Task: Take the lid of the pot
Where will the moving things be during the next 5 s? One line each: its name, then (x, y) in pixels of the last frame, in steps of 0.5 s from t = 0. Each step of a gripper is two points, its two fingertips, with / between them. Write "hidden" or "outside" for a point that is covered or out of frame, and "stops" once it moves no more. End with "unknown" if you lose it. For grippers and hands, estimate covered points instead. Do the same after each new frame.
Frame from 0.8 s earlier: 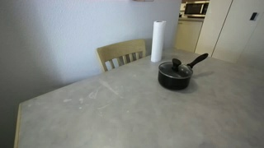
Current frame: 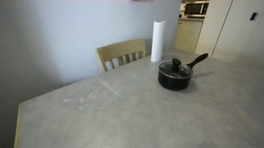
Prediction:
gripper: outside outside (245, 0)/outside (219, 20)/(228, 17) (210, 26)/(207, 25) (190, 47)/(178, 48) (190, 52)/(177, 55) (184, 59)/(169, 62) (185, 59)/(168, 60) (185, 62)/(169, 63) (181, 65)/(172, 66)

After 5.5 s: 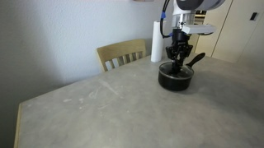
glass lid with black knob: (177, 69) (179, 65) (169, 66) (161, 81) (153, 94) (148, 98) (147, 95) stops
gripper: (180, 66)/(175, 67) (183, 60)/(177, 61) (171, 60)/(168, 62) (165, 73)/(164, 75) (154, 89)/(153, 92) (150, 91)/(149, 95) (149, 89)/(148, 93) (151, 88)/(149, 92) (152, 87)/(148, 93) (153, 81)/(146, 90) (155, 62)/(147, 68)

